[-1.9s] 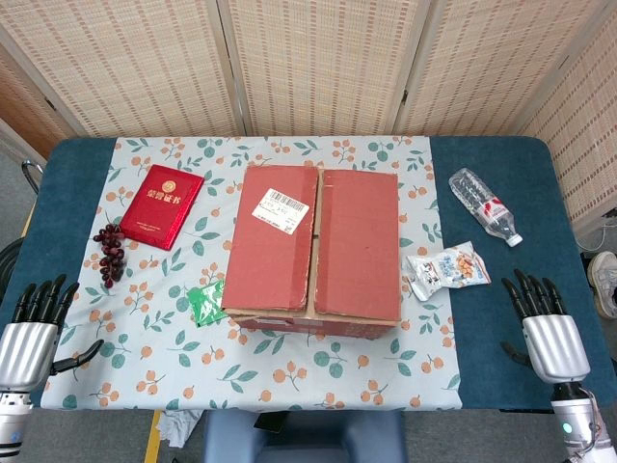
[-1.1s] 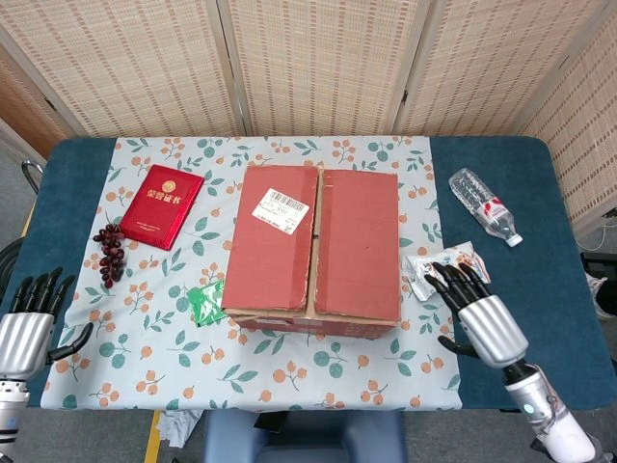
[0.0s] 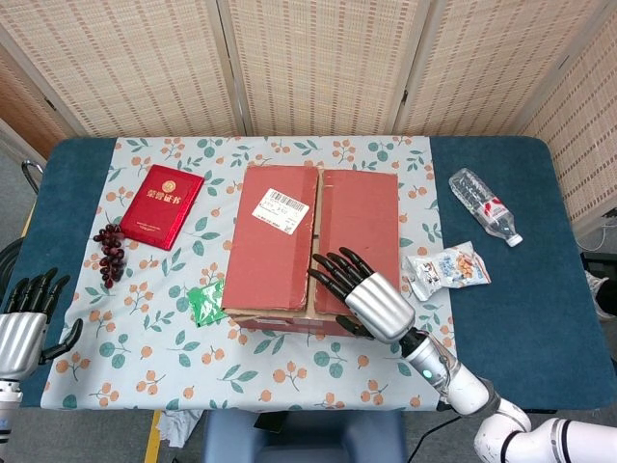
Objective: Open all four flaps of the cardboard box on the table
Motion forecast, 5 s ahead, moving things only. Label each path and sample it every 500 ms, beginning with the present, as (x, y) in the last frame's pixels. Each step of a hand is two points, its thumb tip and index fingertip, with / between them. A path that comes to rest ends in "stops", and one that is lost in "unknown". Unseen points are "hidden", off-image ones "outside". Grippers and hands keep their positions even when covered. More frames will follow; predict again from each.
red cardboard box: (313, 251) (313, 250) (325, 246) (321, 250) stops
left robot hand: (80, 319)/(68, 276) (76, 320)/(65, 277) (81, 323)/(69, 279) (121, 345)/(111, 291) (168, 348)/(158, 287) (207, 337)/(199, 278) (233, 328)/(235, 275) (255, 324)/(264, 275) (275, 322)/(287, 274) (286, 318)/(300, 270) (291, 312)/(305, 263)
right robot hand: (337, 317)/(308, 271) (331, 309)/(302, 260) (404, 291)/(396, 238) (474, 327)/(480, 273) (510, 339)/(523, 284) (514, 332)/(525, 275) (514, 327)/(525, 270) stops

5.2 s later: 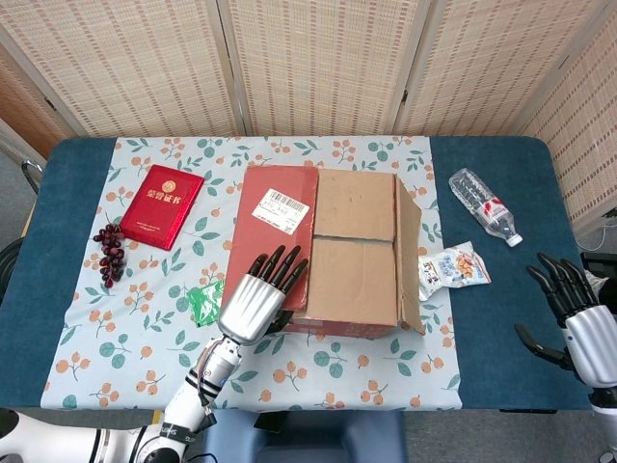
red cardboard box: (319, 252) (320, 250) (317, 248) (315, 252) (313, 252) (312, 252) (312, 252) (312, 252) (313, 250) (313, 247) (313, 236)
left robot hand: (292, 310)/(307, 259) (276, 298)/(292, 239) (227, 267)/(231, 215) (138, 263)/(121, 208) (131, 290)/(114, 232) (113, 294)/(93, 235) (100, 286)/(77, 229) (95, 285)/(71, 227) (94, 283)/(68, 226) (94, 280)/(70, 223) (92, 274)/(69, 216)
right robot hand: (516, 325)/(527, 267) (514, 327)/(525, 269) (516, 327)/(527, 269) (500, 325)/(505, 268) (447, 290)/(434, 231) (389, 259)/(366, 205) (365, 246)/(340, 196) (361, 239)/(337, 197) (338, 230)/(335, 171) (361, 189)/(342, 131) (372, 133)/(361, 70)

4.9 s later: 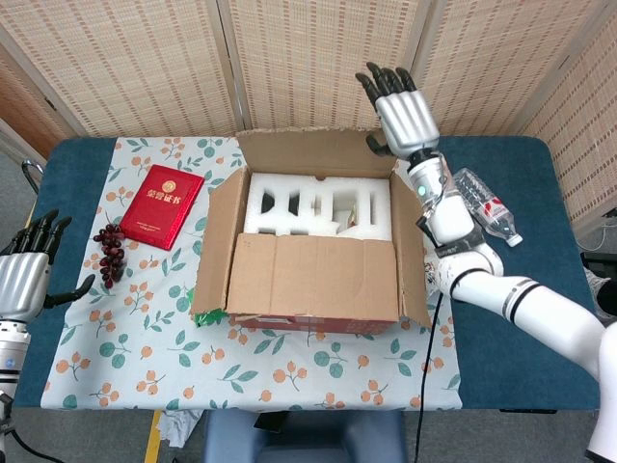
red cardboard box: (313, 237) (313, 229) (313, 248) (313, 248) (313, 248) (313, 248) (313, 248) (313, 248) (313, 250) (313, 260) (313, 263)
left robot hand: (94, 275)/(70, 217) (88, 268)/(64, 213) (92, 266)/(68, 212) (90, 266)/(64, 212) (86, 267)/(60, 212) (85, 266)/(59, 212) (90, 267)/(64, 213) (108, 268)/(81, 213) (117, 270)/(92, 216) (125, 279)/(101, 223) (115, 292)/(92, 237)
right robot hand: (368, 137)/(356, 74) (388, 117)/(384, 55) (360, 179)/(349, 120) (357, 223)/(345, 165) (352, 243)/(338, 188) (351, 251)/(334, 198) (350, 260)/(329, 201) (354, 294)/(326, 226) (367, 340)/(337, 270) (399, 370)/(362, 304) (438, 341)/(405, 288)

